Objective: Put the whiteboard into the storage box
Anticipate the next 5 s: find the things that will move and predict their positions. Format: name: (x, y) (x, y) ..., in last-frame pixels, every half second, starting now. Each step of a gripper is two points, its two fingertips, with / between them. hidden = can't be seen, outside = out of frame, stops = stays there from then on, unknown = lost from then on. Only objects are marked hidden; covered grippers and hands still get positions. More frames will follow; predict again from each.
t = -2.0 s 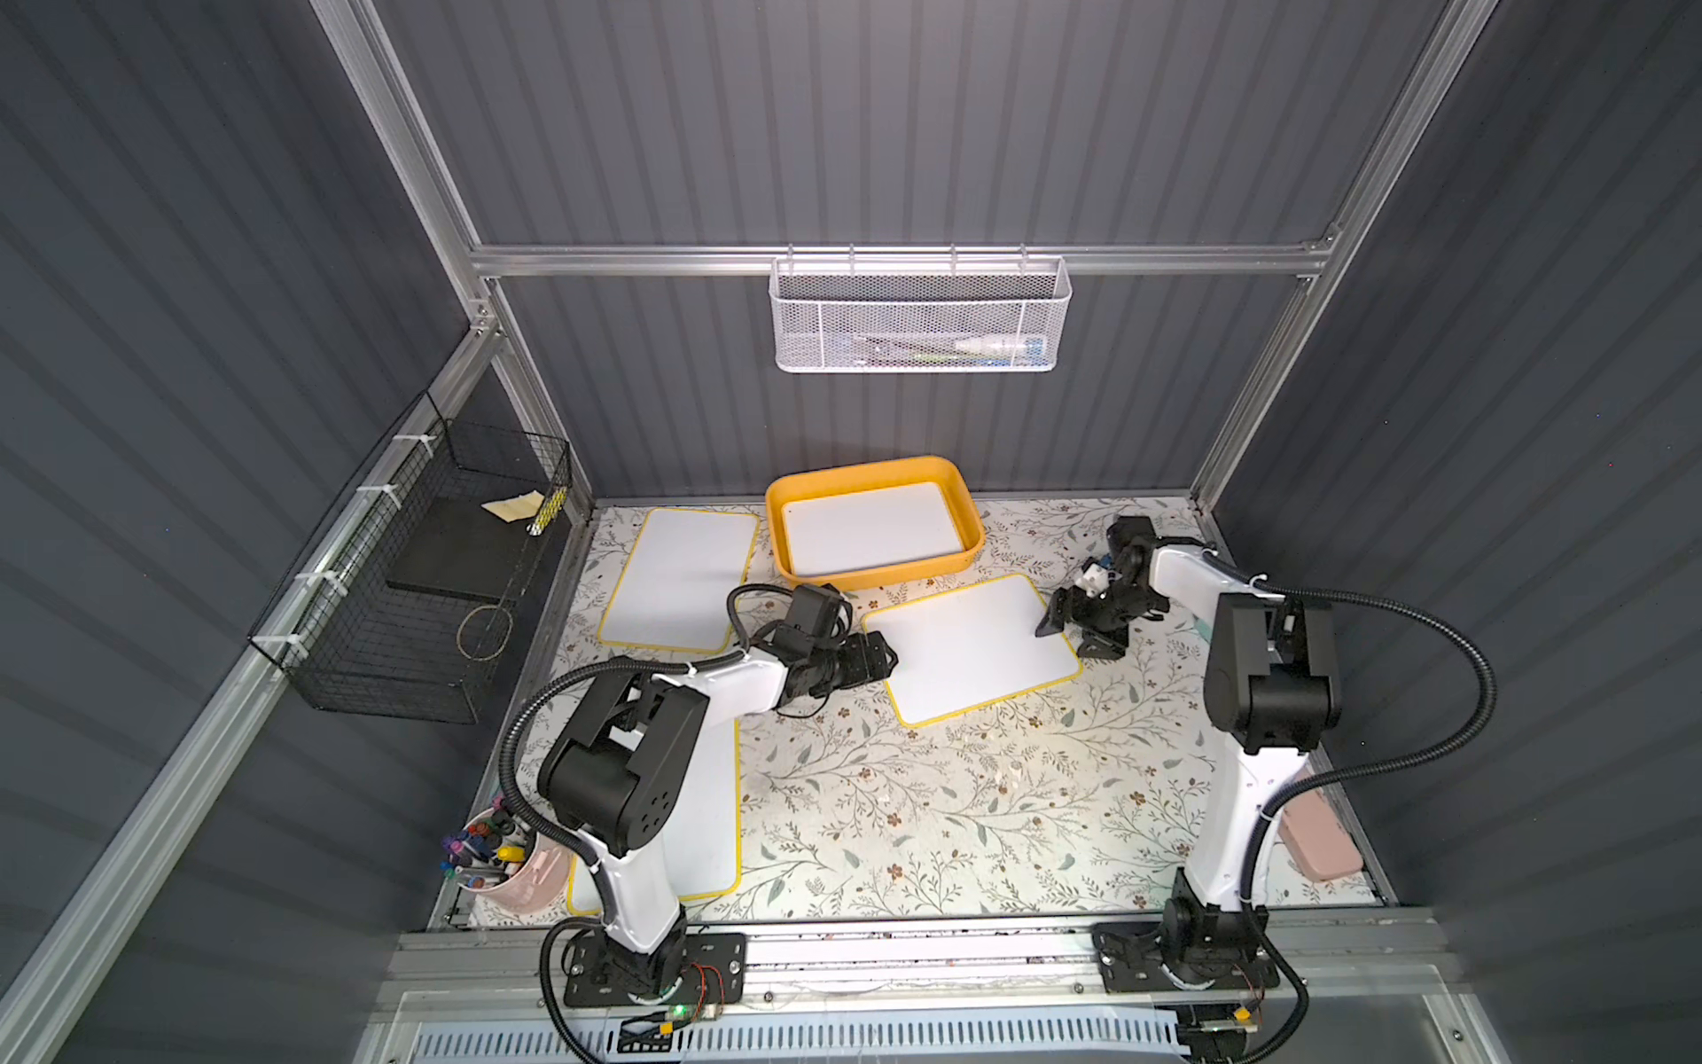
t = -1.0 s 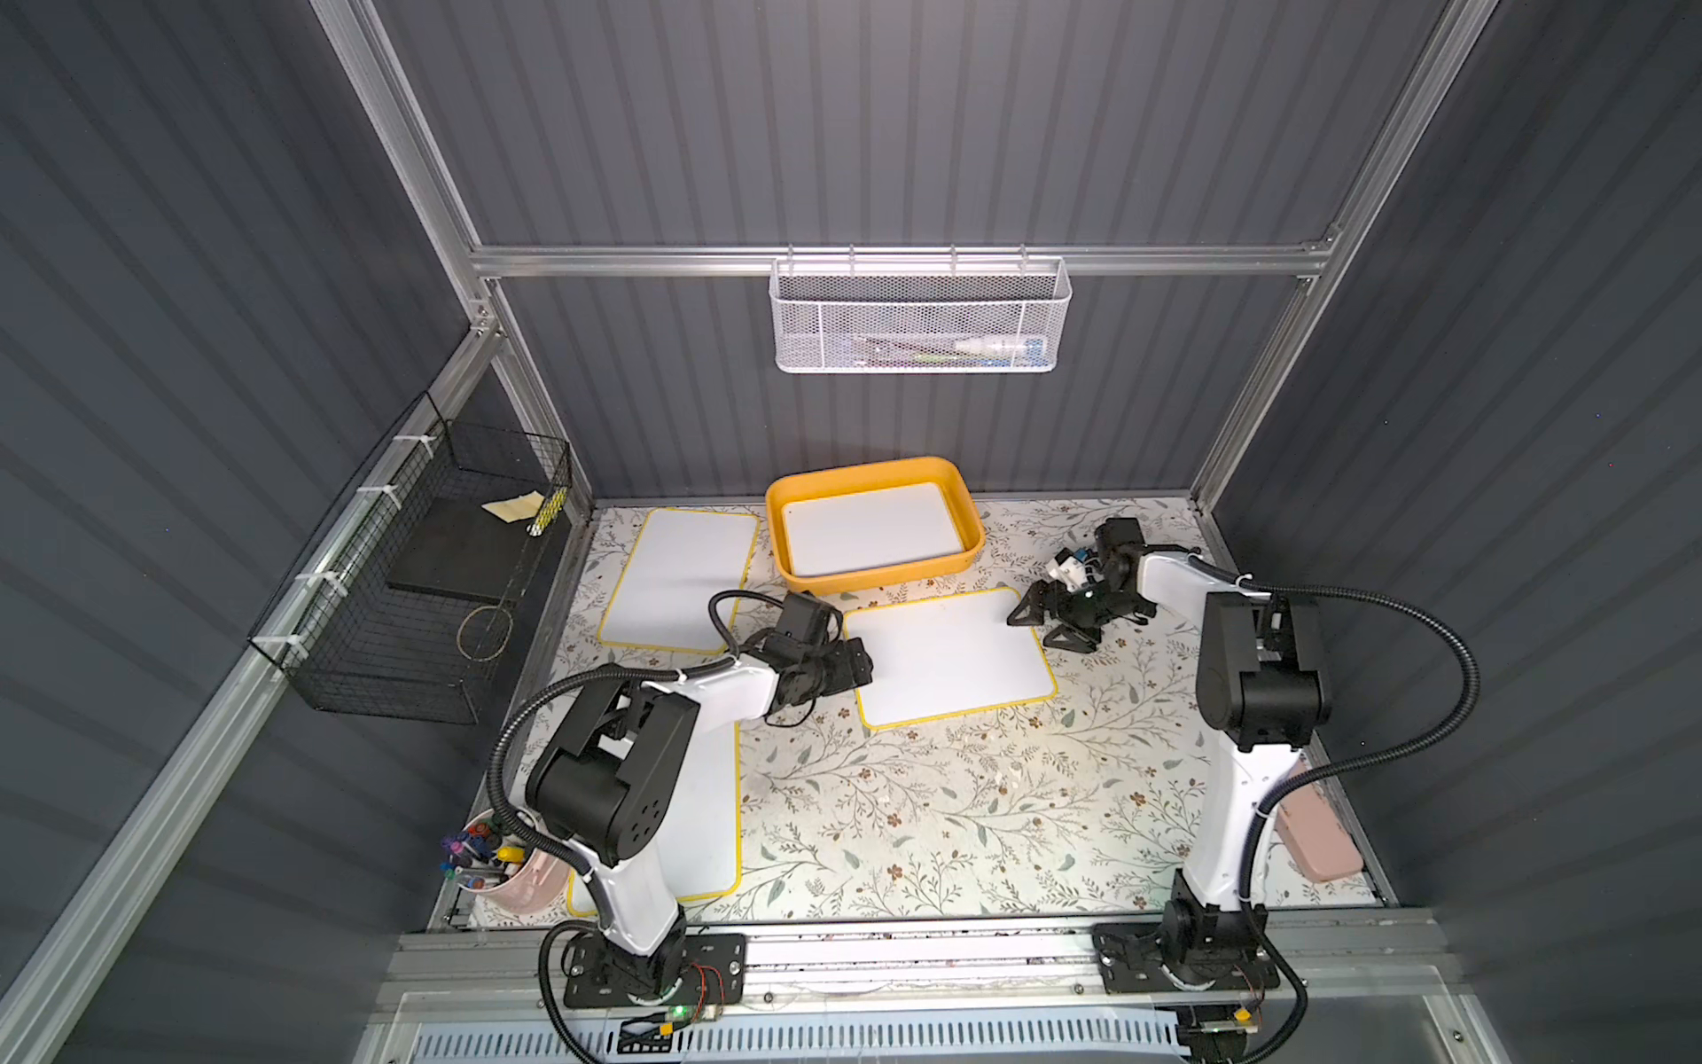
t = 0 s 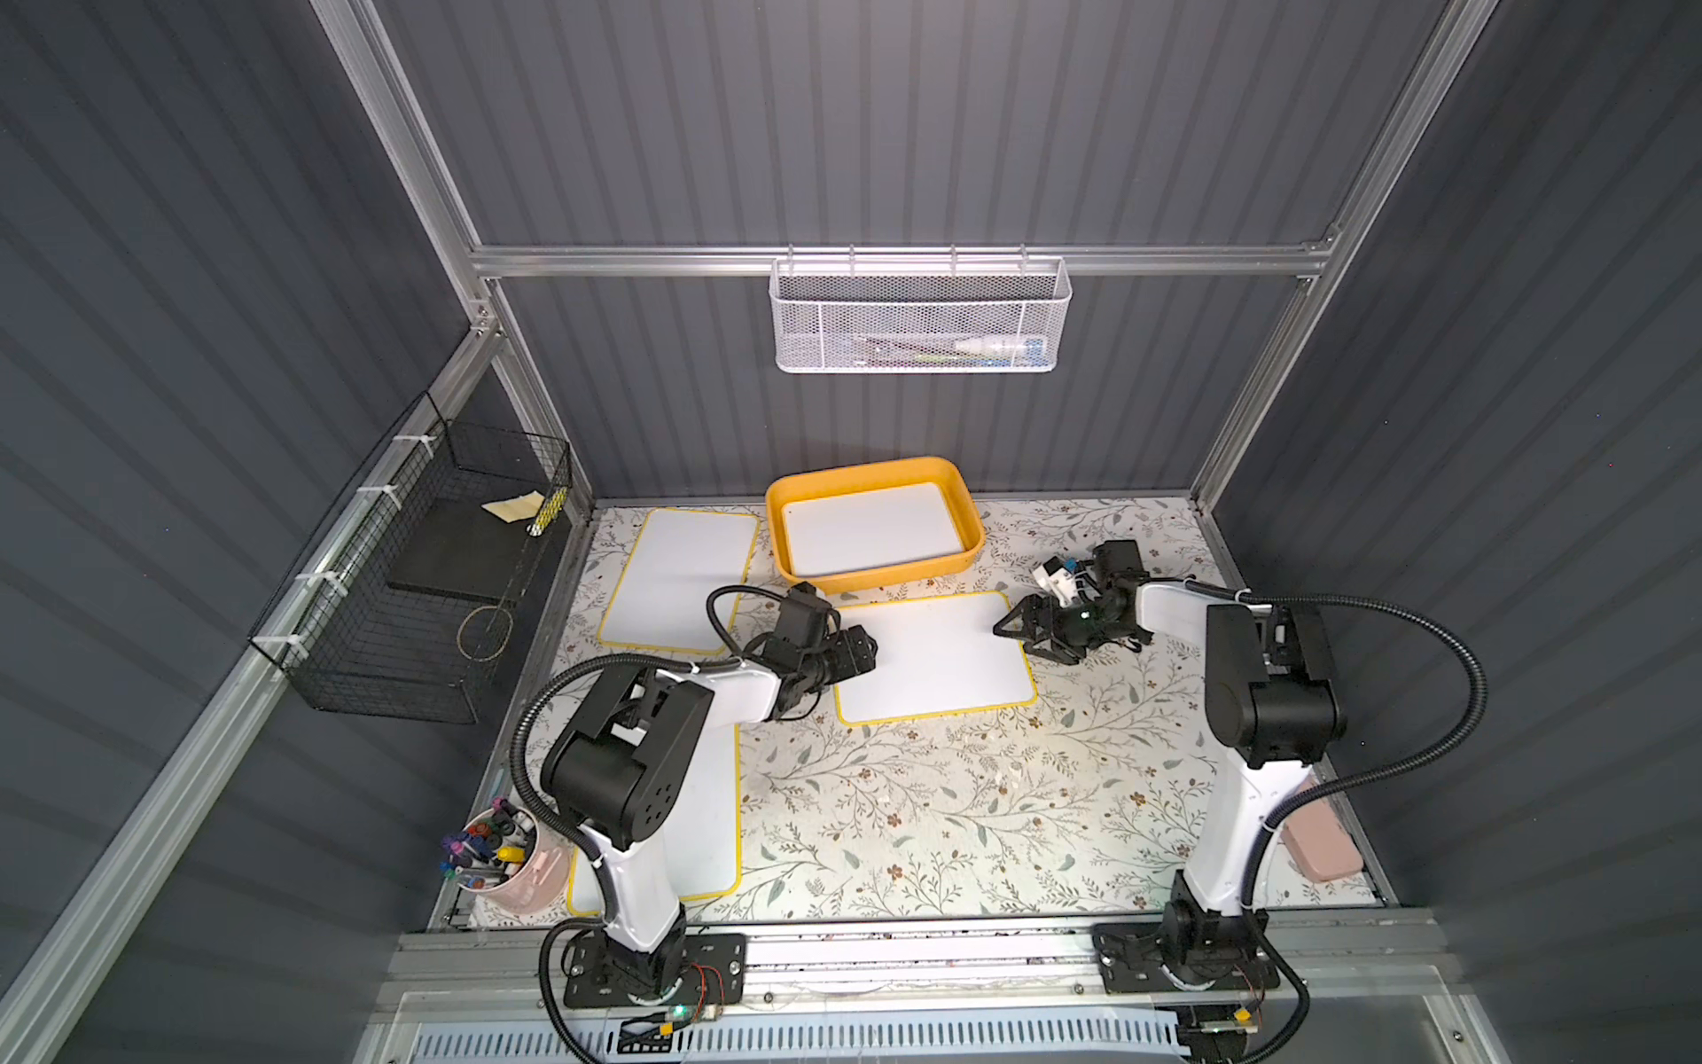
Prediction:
yellow-edged whiteboard: (931, 654) (928, 654) (924, 652) (921, 646) (920, 640) (920, 635) (925, 634) (952, 638) (979, 642) stops
robot's left gripper: (833, 663)/(876, 648) (832, 660)/(874, 644) (830, 656)/(872, 639) (828, 655)/(871, 638) (826, 654)/(868, 637) (826, 654)/(868, 637) (843, 655)/(884, 639) (893, 674)/(933, 662) stops
robot's right gripper: (993, 631)/(1021, 649) (990, 630)/(1018, 647) (988, 631)/(1015, 648) (990, 621)/(1015, 638) (988, 607)/(1011, 624) (988, 598)/(1010, 614) (974, 594)/(988, 608) (969, 612)/(987, 631) (1057, 611)/(1096, 636) (1044, 622)/(1079, 648) (1031, 620)/(1059, 648)

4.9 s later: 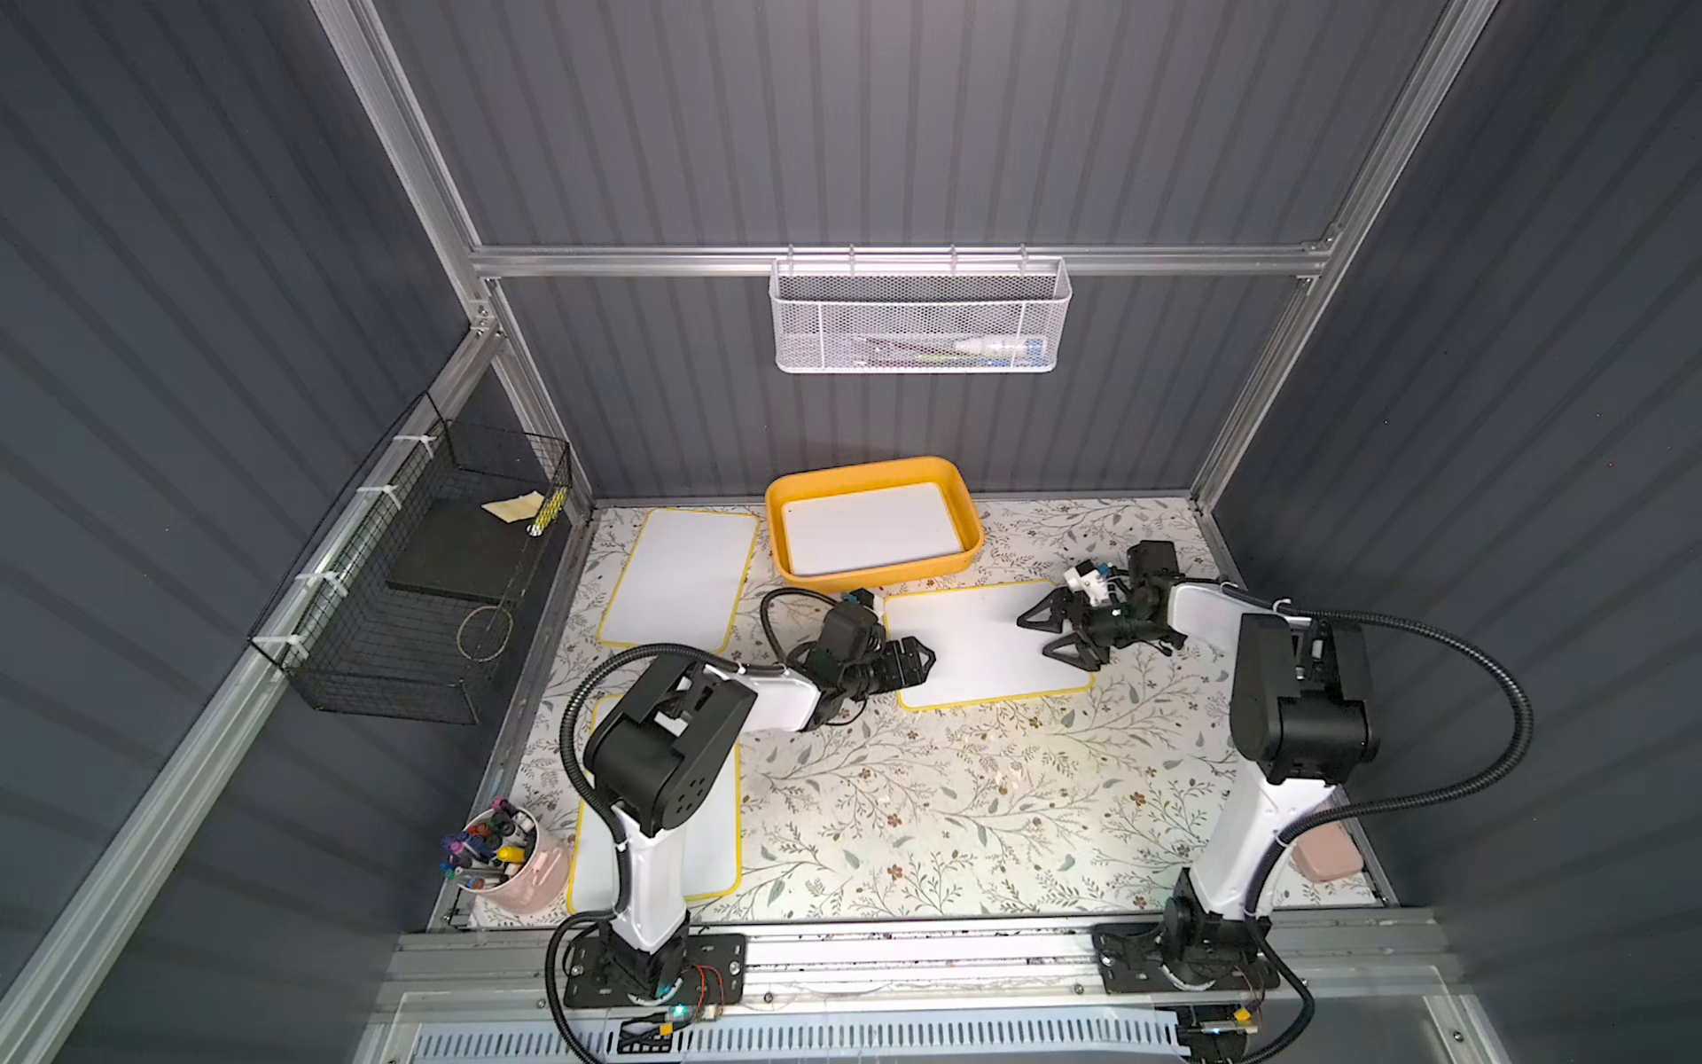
yellow-edged whiteboard: (987, 646) (987, 646) (995, 644) (1003, 642) (1005, 641) (1003, 640) (1004, 639) (1011, 641) (1006, 642) (995, 644) (952, 646)
robot's left gripper: (891, 671)/(933, 660) (888, 669)/(931, 659) (902, 670)/(941, 658) (919, 688)/(954, 674) (893, 672)/(936, 654) (902, 656)/(942, 635) (915, 660)/(951, 637) (900, 667)/(941, 645) (900, 651)/(943, 634) (894, 653)/(937, 637) (851, 657)/(896, 641)
robot's right gripper: (1019, 622)/(1044, 651) (1061, 615)/(1100, 641) (1037, 609)/(1062, 638) (1032, 611)/(1056, 642) (1065, 588)/(1101, 615) (1053, 604)/(1086, 631) (1019, 615)/(1041, 646) (1069, 591)/(1099, 622) (1068, 595)/(1101, 625) (1046, 606)/(1079, 632) (1010, 622)/(1036, 647)

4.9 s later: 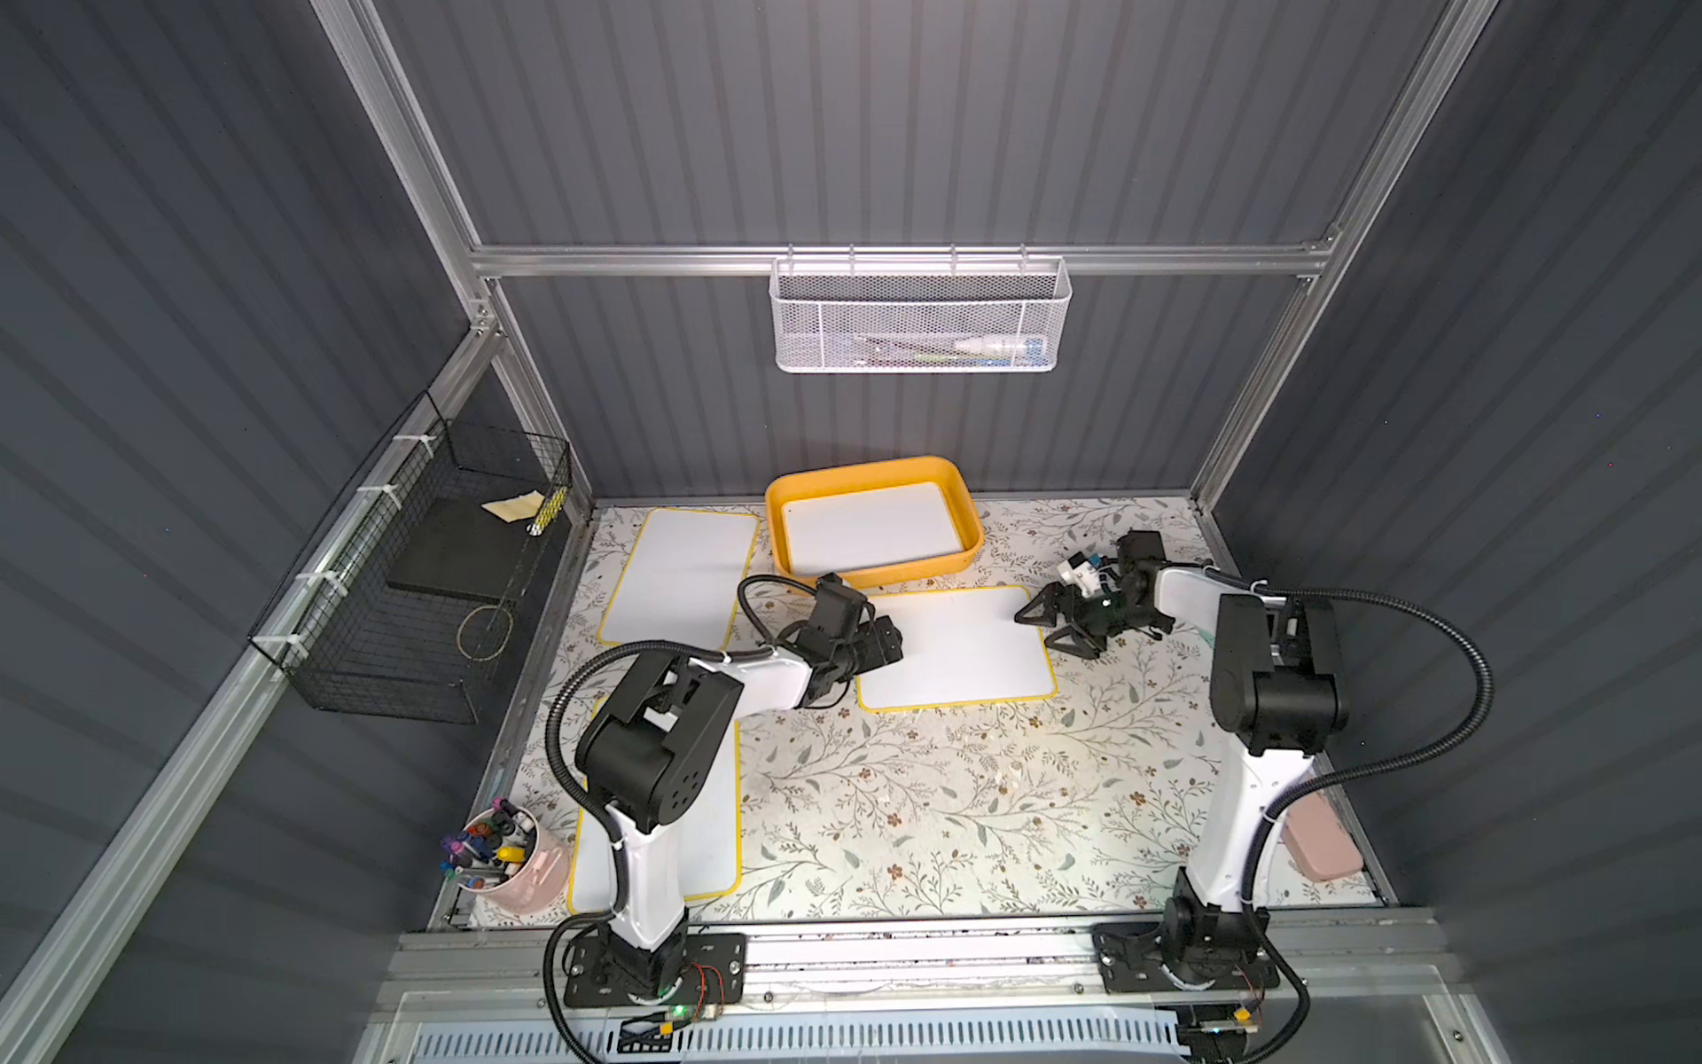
yellow-edged whiteboard: (955, 646) (941, 644) (940, 634) (937, 630) (937, 630) (940, 632) (941, 633) (944, 630) (947, 624) (1057, 642) (1098, 646)
robot's left gripper: (856, 658)/(901, 642) (843, 658)/(888, 642) (842, 658)/(887, 642) (841, 658)/(885, 640) (840, 657)/(884, 639) (840, 656)/(883, 636) (841, 655)/(882, 634) (842, 651)/(885, 629) (844, 647)/(886, 626) (936, 673)/(974, 658) (949, 688)/(986, 672)
robot's right gripper: (1013, 619)/(1041, 644) (1007, 611)/(1028, 639) (1009, 580)/(1024, 607) (1002, 574)/(1016, 600) (1001, 565)/(1013, 591) (998, 551)/(1007, 577) (998, 552)/(1007, 579) (996, 551)/(1008, 581) (997, 533)/(1009, 562) (901, 581)/(908, 607) (1002, 602)/(1010, 638)

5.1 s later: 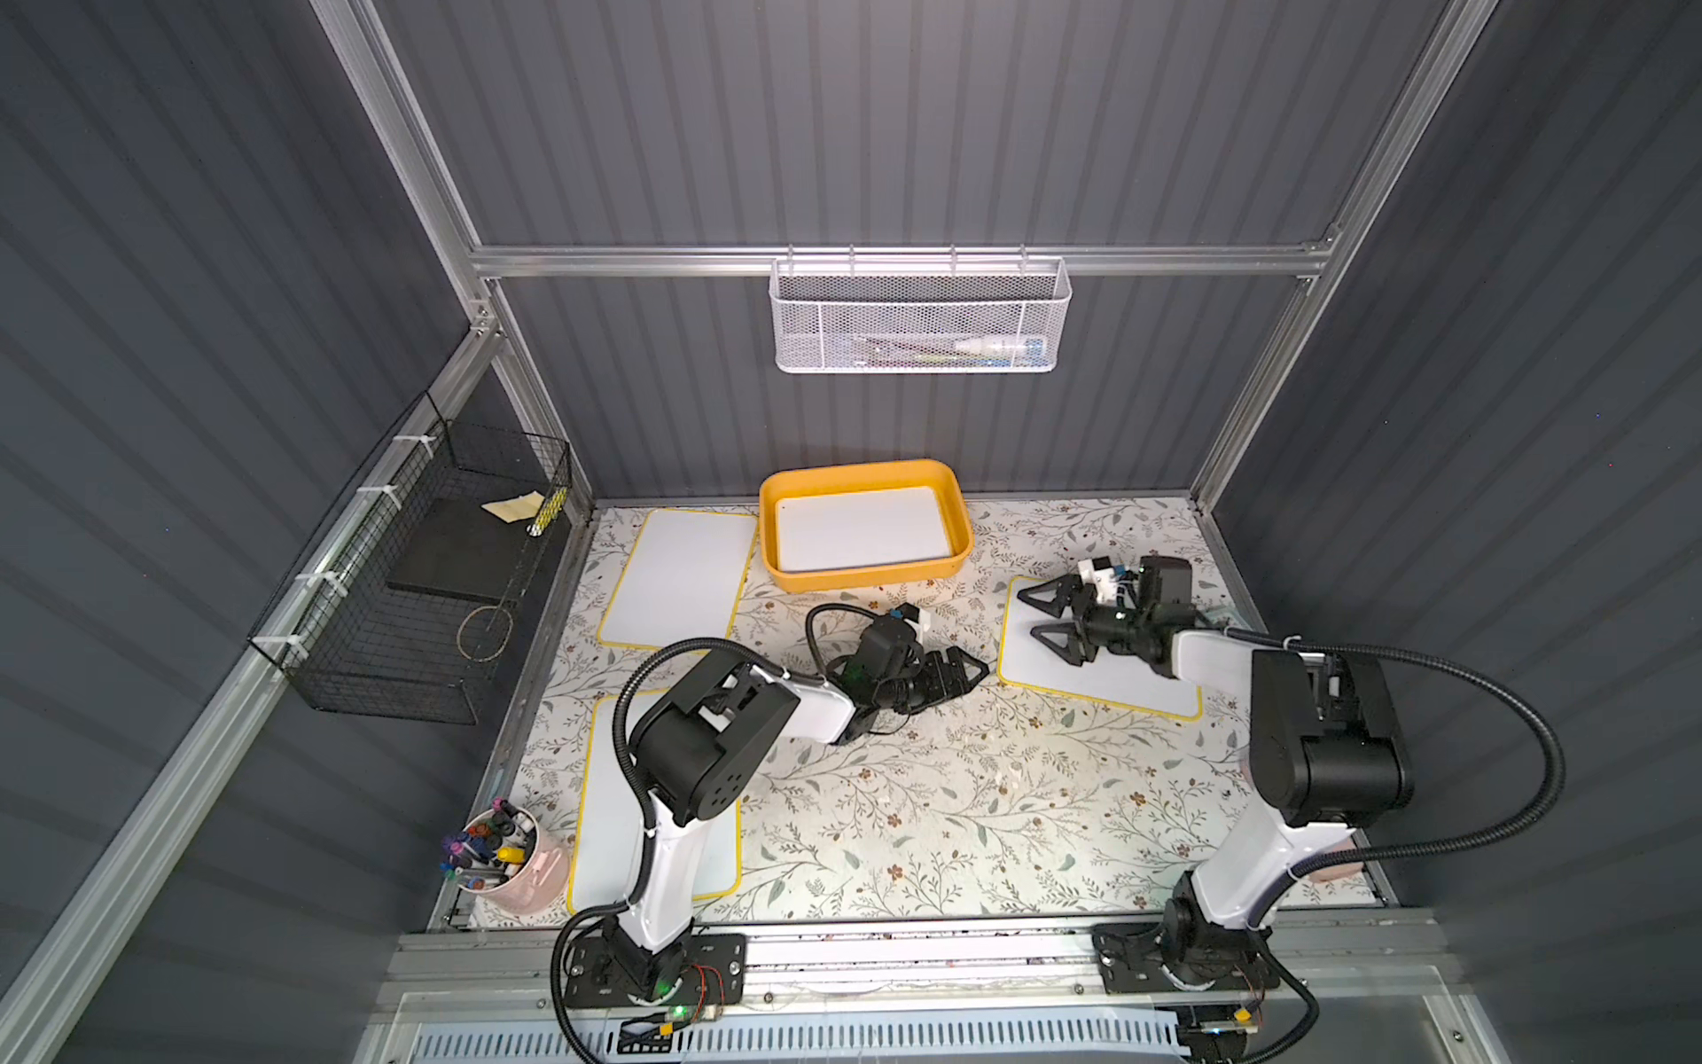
yellow-edged whiteboard: (1101, 646) (1101, 646) (1101, 646) (1101, 646) (1101, 646) (1092, 656) (1043, 661) (1018, 665) (1011, 657) (1000, 649) (1020, 637)
robot's left gripper: (949, 689)/(986, 673) (962, 709)/(1003, 696) (1049, 746)/(1095, 740) (1053, 726)/(1097, 718) (1031, 704)/(1072, 693) (1031, 698)/(1071, 686) (964, 659)/(1001, 641) (944, 670)/(982, 655) (939, 670)/(978, 656) (928, 662)/(969, 647) (948, 676)/(988, 664)
robot's right gripper: (1018, 595)/(1030, 631) (1054, 555)/(1094, 577) (1092, 566)/(1139, 583) (1082, 609)/(1128, 627) (1094, 551)/(1139, 569) (1093, 585)/(1138, 605) (1052, 662)/(1101, 678) (1047, 661)/(1087, 693) (1042, 646)/(1076, 681) (1034, 633)/(1058, 672) (1021, 633)/(1039, 659)

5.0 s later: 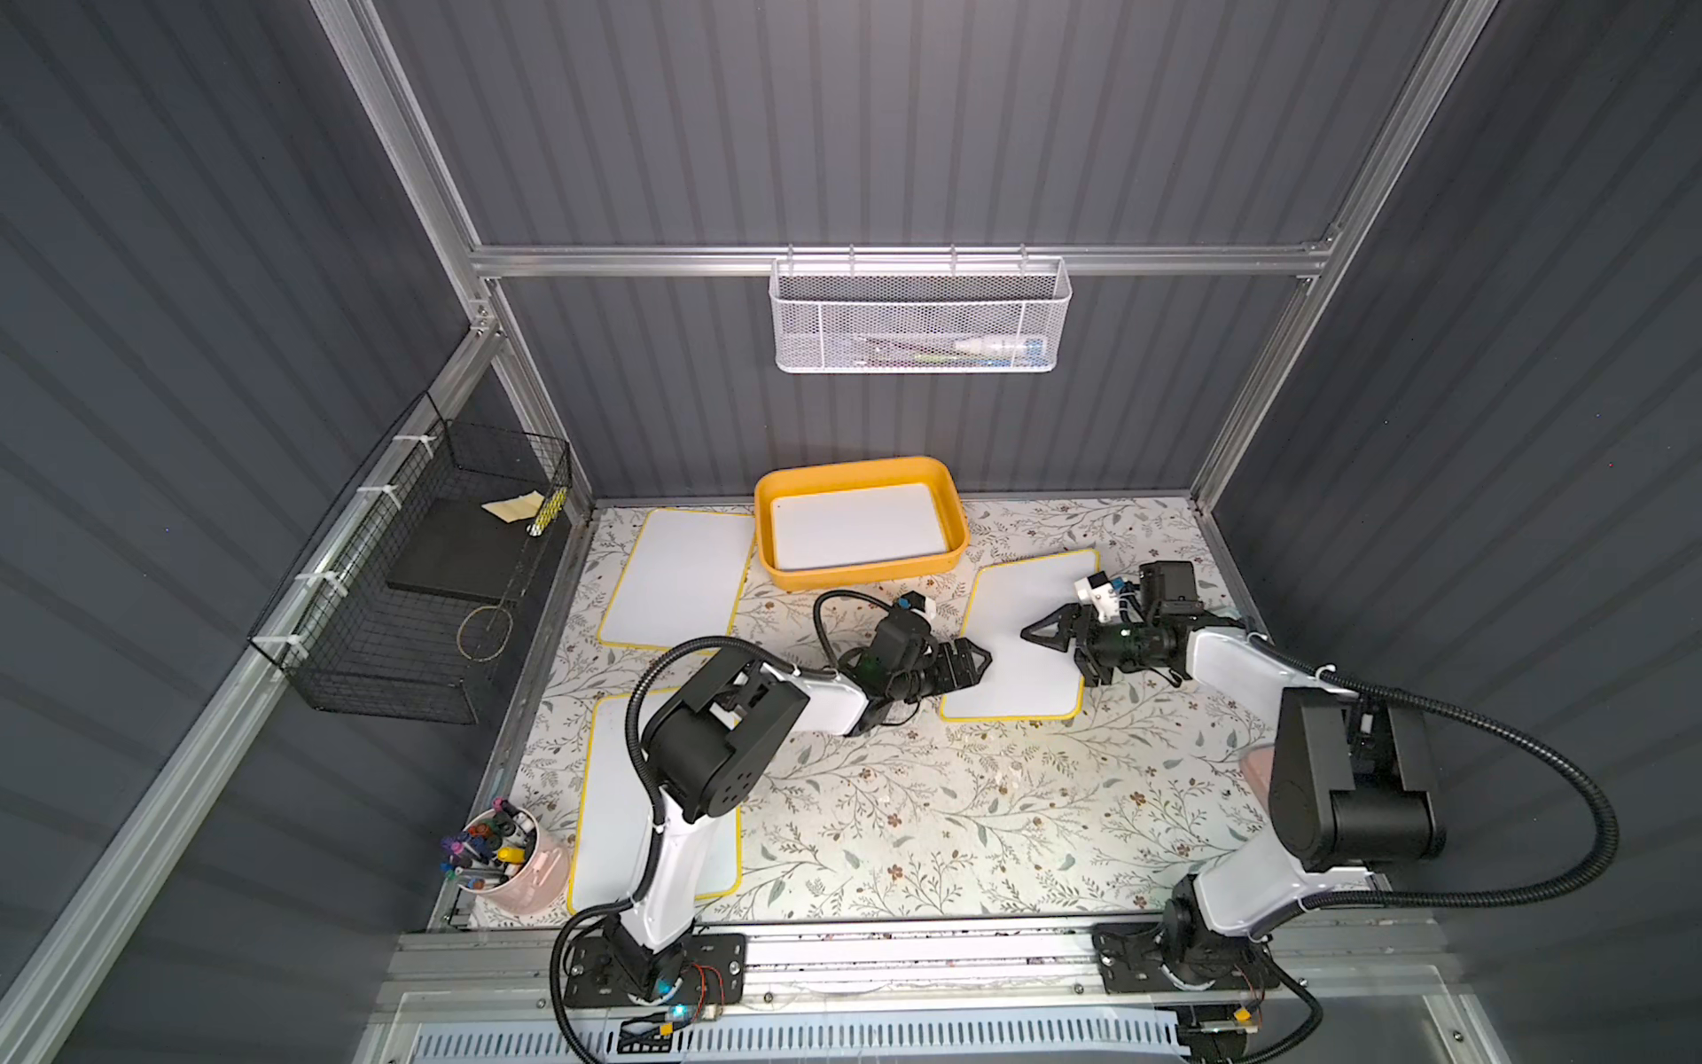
yellow-edged whiteboard: (1021, 636) (1029, 630) (1032, 630) (1015, 642) (1010, 637) (1003, 632) (993, 629) (983, 622) (969, 611) (923, 566) (906, 525)
robot's left gripper: (948, 677)/(989, 665) (942, 691)/(984, 679) (912, 707)/(952, 692) (946, 705)/(964, 685) (953, 640)/(953, 638) (944, 651)/(944, 649) (929, 650)/(929, 648) (920, 645)/(920, 643) (874, 664)/(880, 646) (810, 669)/(832, 649) (775, 672)/(799, 652)
robot's right gripper: (1022, 634)/(1039, 659) (1036, 648)/(1041, 654) (1039, 646)/(1044, 652) (1031, 660)/(1035, 666) (1035, 644)/(1037, 651) (1025, 637)/(1031, 663) (1041, 627)/(1044, 646) (1042, 633)/(1042, 636) (1026, 621)/(1026, 624) (969, 566)/(970, 569) (930, 532)/(931, 535)

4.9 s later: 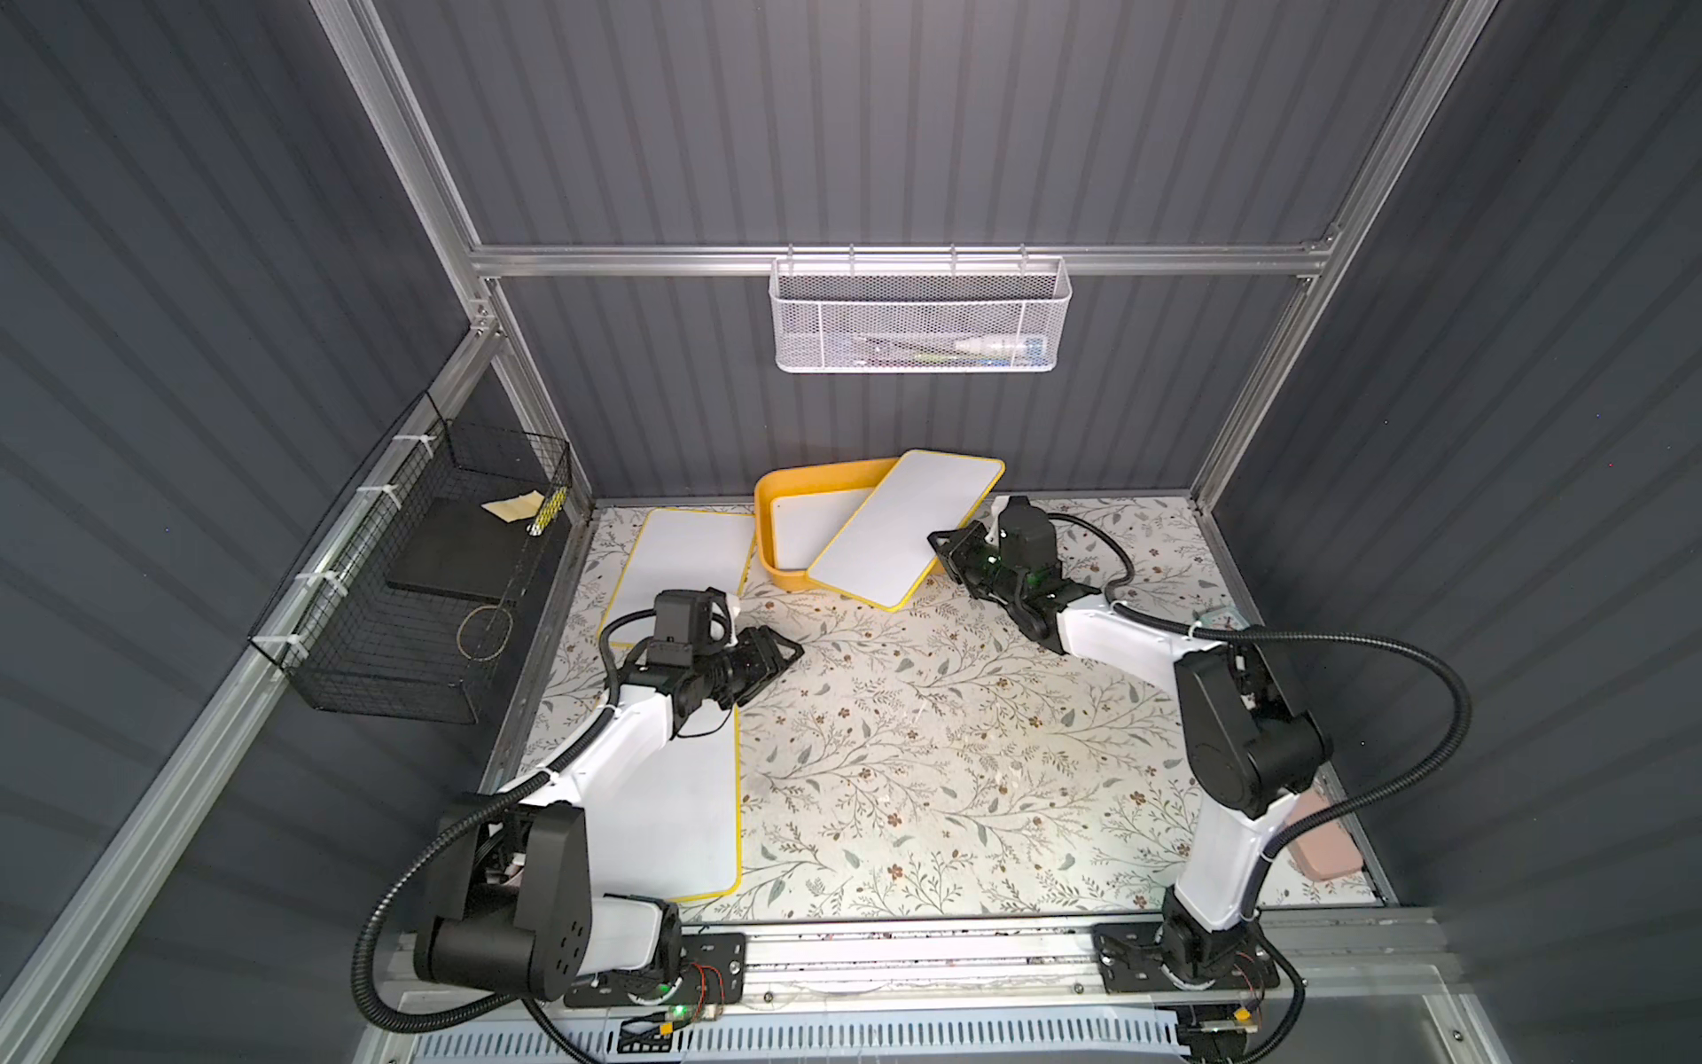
yellow-edged whiteboard: (907, 527) (899, 513) (866, 529) (857, 527) (854, 525) (854, 524) (864, 526) (879, 528) (944, 577) (1024, 638) (1053, 662)
yellow storage box: (859, 521) (859, 521) (859, 521) (859, 521) (859, 521) (859, 521) (869, 524) (882, 528) (947, 575) (1026, 634) (1056, 657)
robot's left gripper: (778, 670)/(802, 650) (766, 680)/(792, 661) (764, 684)/(789, 664) (765, 681)/(790, 661) (766, 683)/(791, 663) (755, 649)/(781, 630) (746, 559)/(768, 543) (772, 543)/(775, 541) (844, 572)/(848, 572) (927, 647)/(956, 646) (818, 624)/(863, 619)
robot's right gripper: (932, 534)/(933, 537) (911, 517)/(915, 522) (877, 516)/(895, 540) (832, 514)/(861, 538) (823, 536)/(854, 557) (907, 528)/(943, 547) (948, 556)/(987, 573) (976, 570)/(1015, 588) (1001, 589)/(1041, 608) (1011, 603)/(1051, 622) (988, 624)/(1027, 639)

